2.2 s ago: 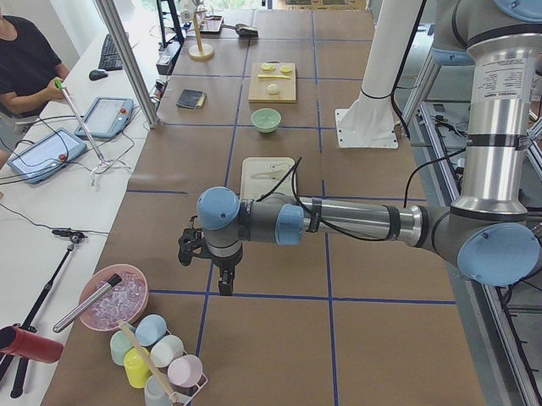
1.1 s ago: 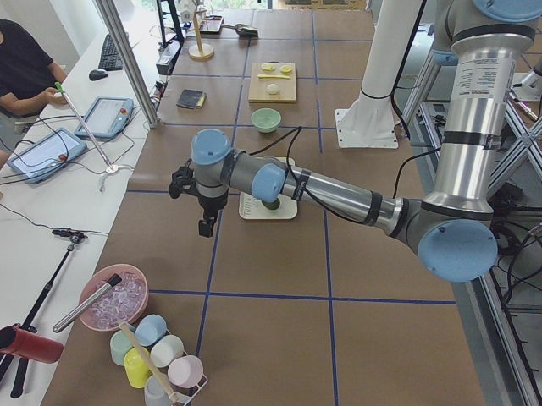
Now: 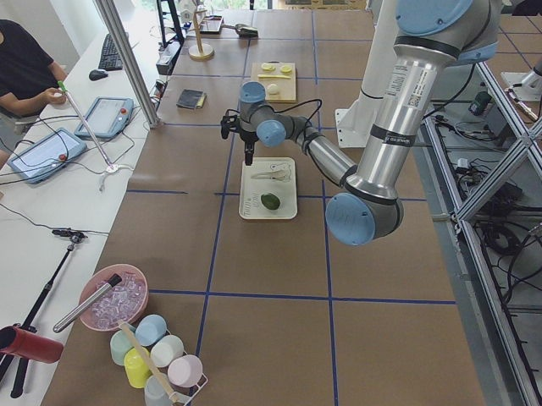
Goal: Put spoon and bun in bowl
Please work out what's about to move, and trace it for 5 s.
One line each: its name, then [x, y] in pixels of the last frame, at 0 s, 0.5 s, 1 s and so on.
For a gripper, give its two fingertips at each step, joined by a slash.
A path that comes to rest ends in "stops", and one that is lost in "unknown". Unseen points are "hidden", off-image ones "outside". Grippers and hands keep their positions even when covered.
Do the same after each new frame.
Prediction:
white spoon: [268, 174] [268, 174] [268, 174] [268, 174] [268, 174] [268, 174] [269, 173] [270, 170] [267, 156] [262, 136] [260, 124]
robot's left gripper: [248, 165]/[250, 147] [255, 171]/[256, 154] [258, 176]/[258, 161] [260, 178]/[261, 164] [263, 181]/[263, 168] [264, 182]/[265, 170] [265, 179]/[265, 171] [267, 175]/[267, 172] [268, 165]/[268, 162] [259, 141]/[259, 138] [257, 124]/[257, 121]
robot's right gripper: [254, 11]/[254, 5] [252, 15]/[254, 10] [253, 19]/[256, 14] [254, 22]/[257, 17] [255, 23]/[257, 19] [256, 26]/[258, 21] [260, 37]/[262, 31] [262, 50]/[264, 44] [268, 69]/[271, 61] [273, 82]/[275, 73] [272, 91]/[274, 82]

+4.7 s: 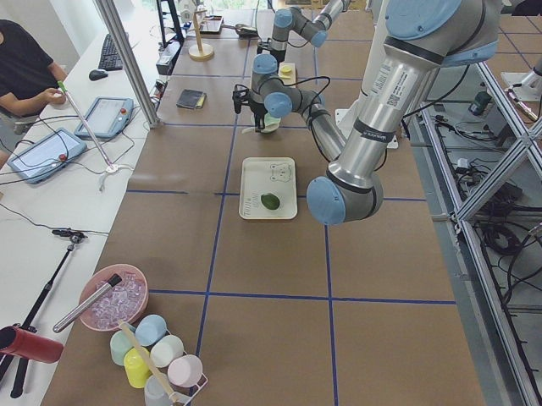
white spoon: [260, 129] [260, 122] [260, 115] [261, 114] [262, 113] [263, 116] [263, 118] [262, 121] [262, 123] [262, 124] hidden
robot's left gripper: [258, 132]/[258, 129] [257, 123]/[257, 120] [257, 118]/[256, 115] [259, 116]/[258, 112] [261, 115]/[260, 112] [262, 116]/[261, 113] [261, 117]/[259, 111] [256, 123]/[251, 106] [247, 131]/[245, 115] [232, 141]/[233, 125] [212, 152]/[217, 137]
robot's right gripper: [274, 86]/[275, 77] [272, 94]/[273, 84] [271, 94]/[272, 88] [271, 91]/[272, 90] [268, 85]/[268, 84] [265, 80]/[266, 80] [265, 79]/[265, 78] [264, 80]/[264, 79] [263, 88]/[263, 87] [265, 102]/[265, 101] [263, 109]/[263, 107]

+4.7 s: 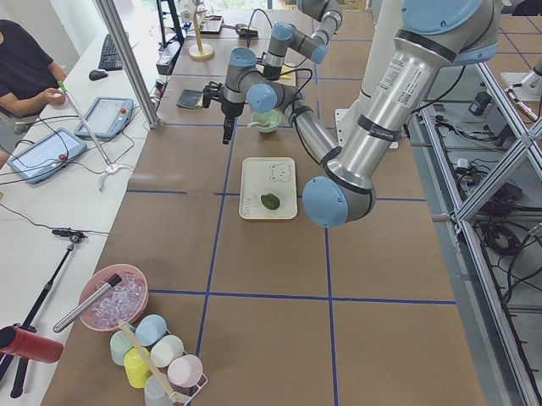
robot's left gripper: [225, 144]/[228, 128] [205, 159]/[211, 143] [191, 178]/[201, 162] [182, 207]/[195, 188] [194, 256]/[208, 231] [218, 282]/[228, 253] [230, 292]/[237, 261] stops
robot's right gripper: [264, 105]/[264, 105] [262, 110]/[263, 105] [262, 109]/[264, 102] [259, 102]/[262, 95] [258, 74]/[259, 66] [255, 40]/[254, 33] [261, 19]/[258, 12] [266, 8]/[263, 2] [270, 4]/outside stops

